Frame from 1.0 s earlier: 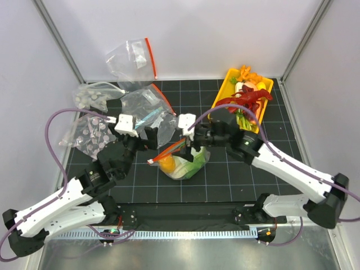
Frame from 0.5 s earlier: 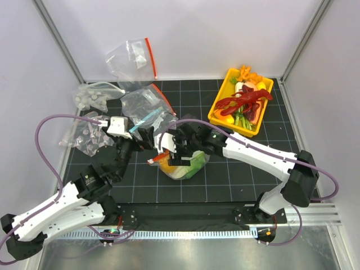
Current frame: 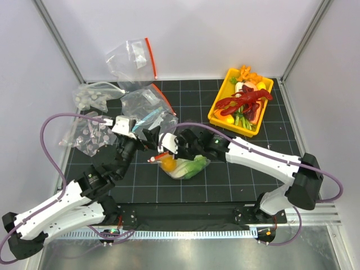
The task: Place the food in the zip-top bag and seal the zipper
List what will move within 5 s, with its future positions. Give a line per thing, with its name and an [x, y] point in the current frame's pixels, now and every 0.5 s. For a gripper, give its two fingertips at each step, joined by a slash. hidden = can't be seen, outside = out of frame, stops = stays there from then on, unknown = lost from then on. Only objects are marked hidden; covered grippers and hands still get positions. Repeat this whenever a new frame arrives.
red-zipper bag with toy vegetables: [182, 161] [195, 151] [199, 149] [196, 150] [195, 151] [196, 153] [202, 158] [204, 160] [204, 159] [201, 157] [190, 152]
robot's left gripper: [138, 120]/[160, 126] [159, 125]/[178, 135] [173, 130]/[187, 146] [172, 127]/[183, 140] [182, 136]/[183, 138] [182, 138]/[182, 138] [196, 147]/[196, 147] [197, 151]/[197, 151] [195, 147]/[195, 147] [187, 141]/[187, 141] [170, 130]/[170, 130]
robot's right gripper: [178, 153]/[178, 153] [199, 143]/[199, 143] [201, 138]/[201, 138] [198, 139]/[198, 139] [198, 139]/[198, 139] [193, 144]/[198, 138] [192, 147]/[196, 138] [193, 144]/[193, 144] [193, 142]/[193, 141] [192, 140]/[193, 139] [196, 138]/[196, 138]

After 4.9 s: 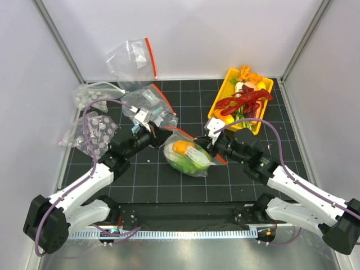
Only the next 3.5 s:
red-zipper bag with toy vegetables: [191, 152] [176, 146] [174, 145] [179, 144] [189, 142] [205, 136] [217, 129] [223, 124]
robot's left gripper: [171, 130]/[171, 131] [151, 126]/[151, 126] [145, 127]/[145, 126] [156, 128]/[156, 128] [161, 129]/[163, 129] [144, 121]/[160, 123] [142, 123]/[158, 123] [126, 128]/[138, 120]
robot's right gripper: [195, 138]/[196, 138] [198, 138]/[198, 137] [202, 134]/[202, 134] [210, 130]/[211, 130] [219, 127]/[219, 127] [235, 119]/[235, 119] [238, 113]/[260, 114] [257, 111]/[275, 123]

